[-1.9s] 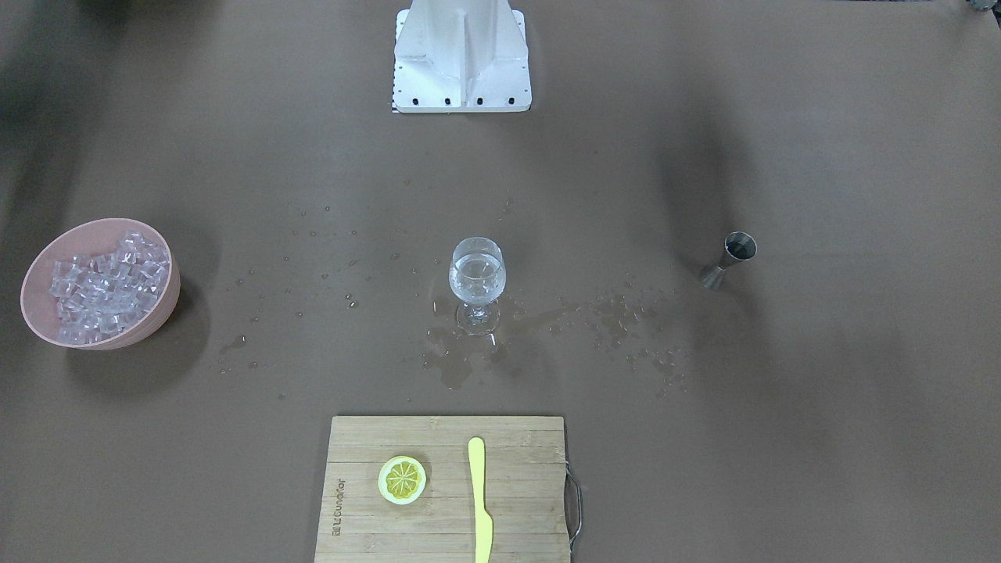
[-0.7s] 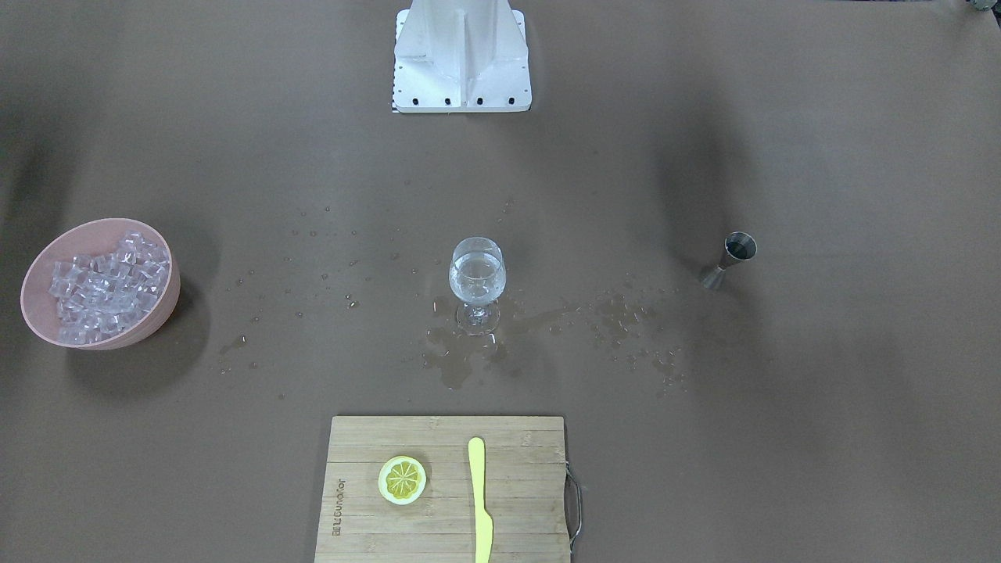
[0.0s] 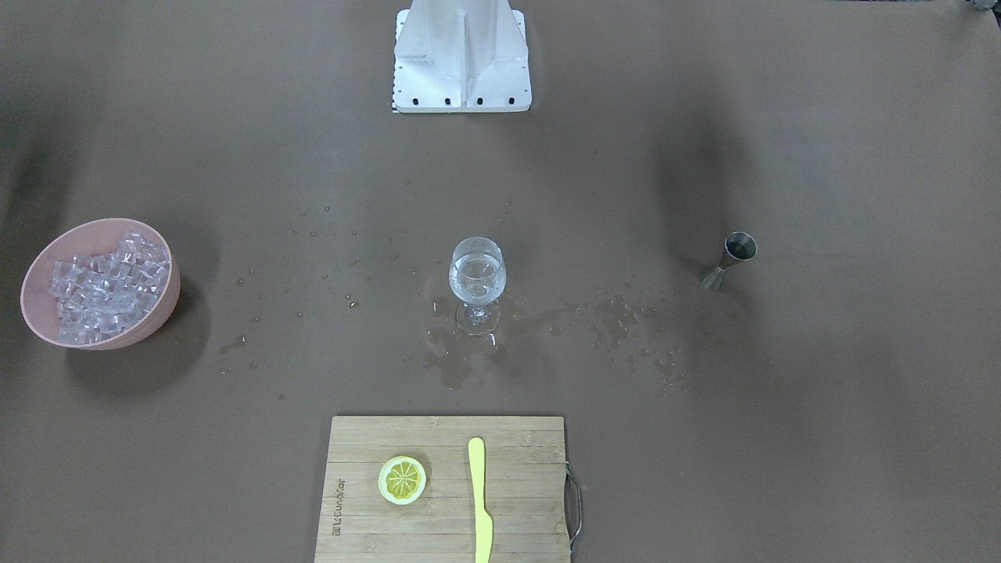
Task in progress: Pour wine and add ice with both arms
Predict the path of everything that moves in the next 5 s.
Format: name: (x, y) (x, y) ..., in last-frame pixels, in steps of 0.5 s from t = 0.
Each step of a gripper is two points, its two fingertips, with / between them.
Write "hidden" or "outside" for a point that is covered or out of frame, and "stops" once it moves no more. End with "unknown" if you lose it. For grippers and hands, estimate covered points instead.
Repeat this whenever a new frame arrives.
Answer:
robot's left gripper: outside outside outside outside outside outside (943, 153)/(883, 151) (837, 159)/(783, 166) (762, 164)/(710, 180) (735, 176)/(685, 192) (729, 210)/(681, 229)

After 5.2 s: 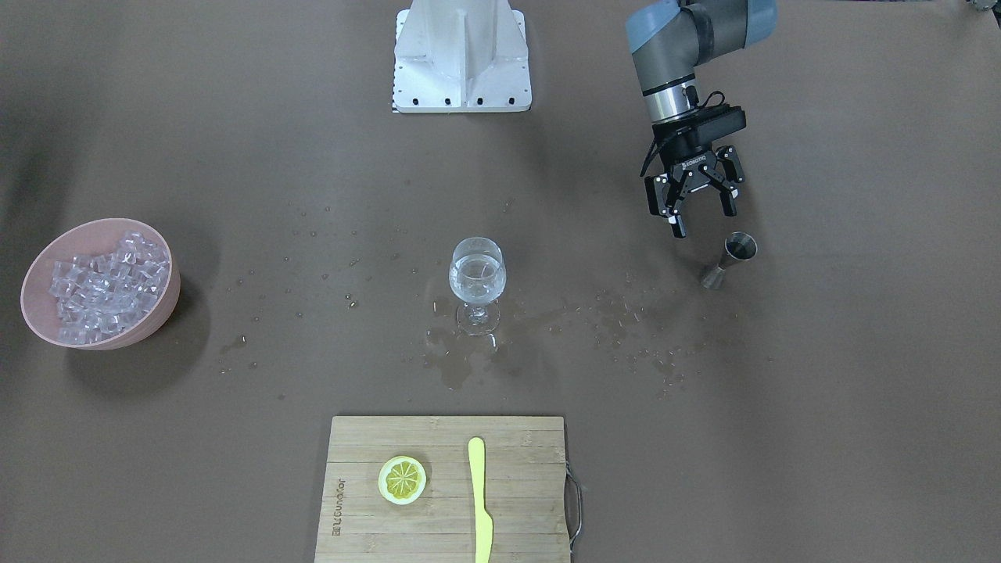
steel jigger: (729, 260) (729, 260) (729, 260) (729, 260) (729, 260) (729, 260) (736, 258) (738, 254) (708, 240) (678, 226) (632, 206)
robot's left gripper: (731, 218)/(683, 238) (741, 232)/(694, 253) (737, 247)/(692, 269) (742, 250)/(697, 273) (752, 254)/(707, 277) (754, 260)/(715, 281) (747, 274)/(733, 282) (759, 271)/(744, 278) (740, 259)/(723, 266) (694, 252)/(673, 257) (600, 227)/(578, 223)

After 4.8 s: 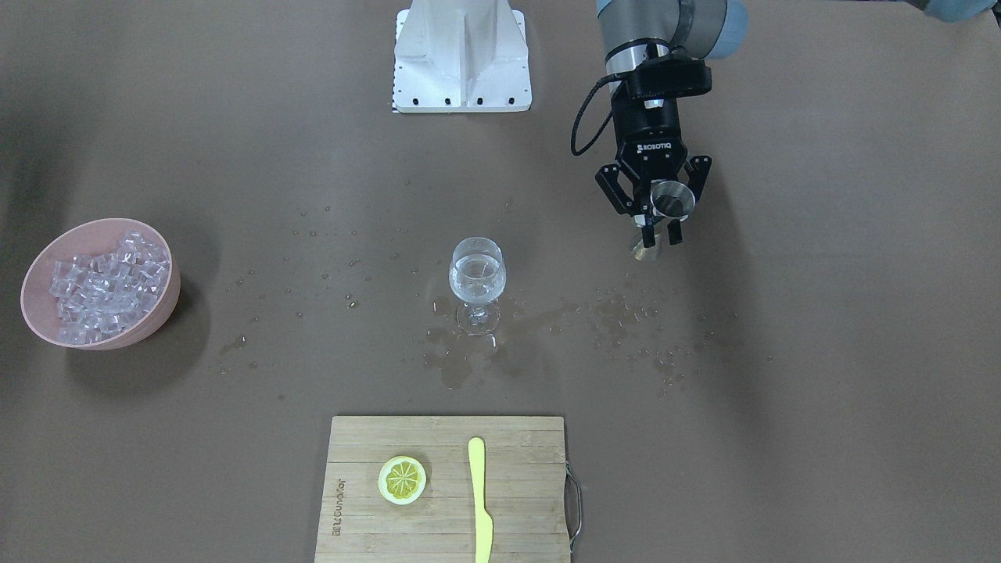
steel jigger: (662, 217) (593, 192) (530, 170) (533, 184) (534, 194) (532, 199) (532, 201) (540, 198) (547, 195) stops
robot's left gripper: (647, 238)/(625, 238) (547, 209)/(527, 201) (525, 201)/(506, 192) (533, 216)/(514, 208) (537, 224)/(519, 217) (534, 228)/(517, 222) (537, 226)/(522, 219) (538, 226)/(524, 219) (557, 216)/(544, 210) (555, 214)/(543, 209) (564, 217)/(554, 212)

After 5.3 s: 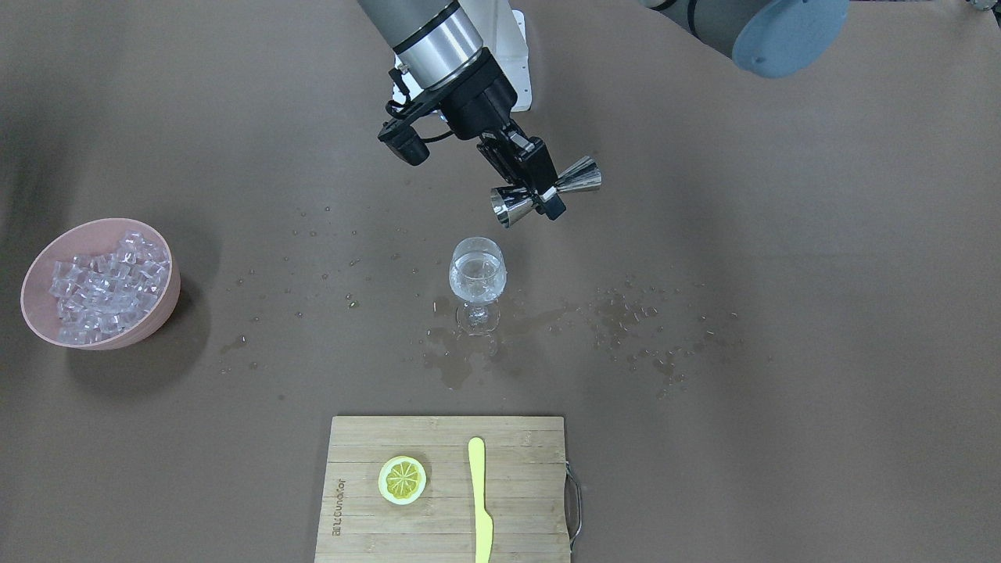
steel jigger: (546, 191) (543, 178) (582, 201) (625, 228) (667, 254) (706, 275) (723, 286) (719, 286) (708, 277) (699, 271) (699, 271)
robot's left gripper: (557, 214)/(548, 210) (559, 201)/(546, 198) (596, 230)/(578, 228) (637, 260)/(616, 258) (677, 275)/(656, 274) (711, 301)/(691, 301) (736, 311)/(717, 313) (720, 307)/(703, 309) (707, 296)/(690, 297) stops

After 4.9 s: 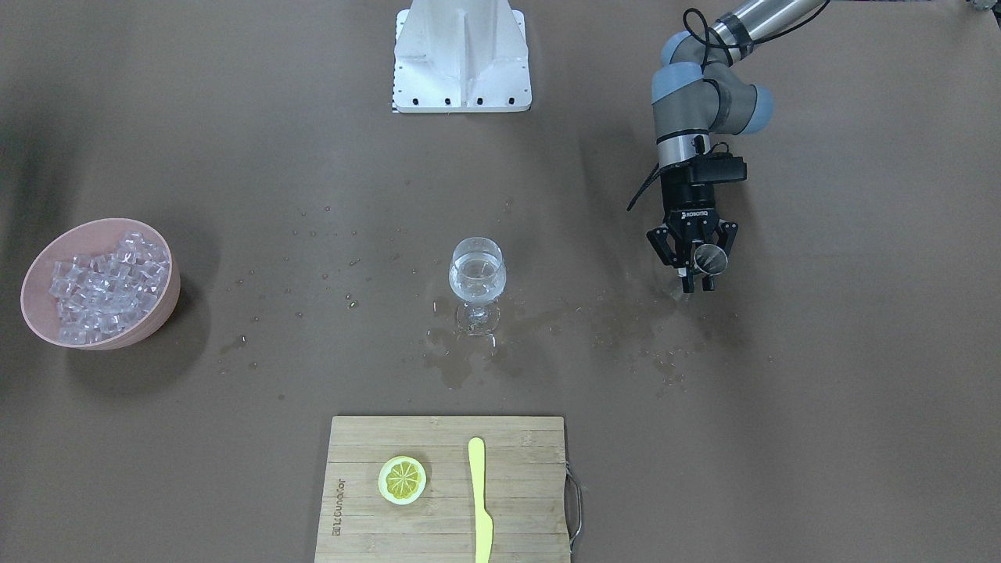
robot's left gripper: (707, 293)/(690, 294) (709, 295)/(692, 297) (714, 293)/(686, 296) (726, 283)/(673, 288) (721, 254)/(668, 256) (695, 225)/(643, 222) (693, 172)/(636, 167) (750, 168)/(683, 166) (875, 210)/(793, 208) outside/(920, 235) outside/(951, 263)
robot's right gripper: outside outside outside outside outside outside outside outside (13, 248)/outside (70, 255)/outside (106, 262)/(35, 276)

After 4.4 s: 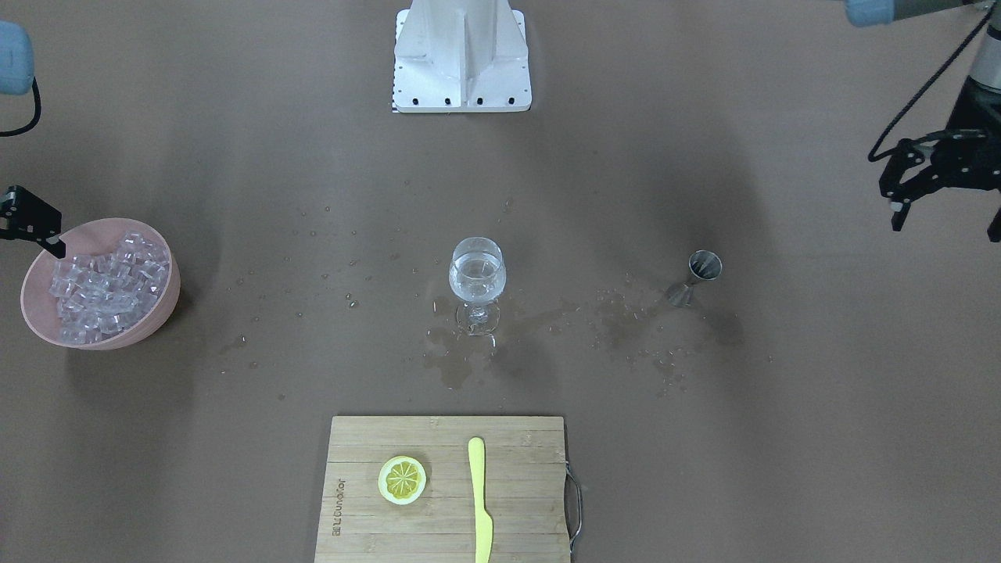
clear ice cube: (72, 297) (72, 297) (72, 297) (72, 297) (72, 297) (72, 297) (72, 297) (72, 296) (72, 295) (112, 285) (187, 267)
robot's left gripper: (983, 238)/(893, 228) outside/(950, 260) outside/(952, 265) outside/(953, 266) outside/(953, 268) outside/(954, 271) outside/(954, 272) outside/(956, 272) outside/(960, 273) outside/(965, 271) outside
robot's right gripper: (61, 254)/outside (98, 260)/(26, 275) (117, 272)/(48, 284) (125, 278)/(61, 289) (123, 281)/(70, 290) (125, 279)/(74, 287) (120, 279)/(79, 286) (119, 278)/(84, 284) (116, 278)/(93, 282) (116, 268)/(93, 273) (140, 262)/(115, 271)

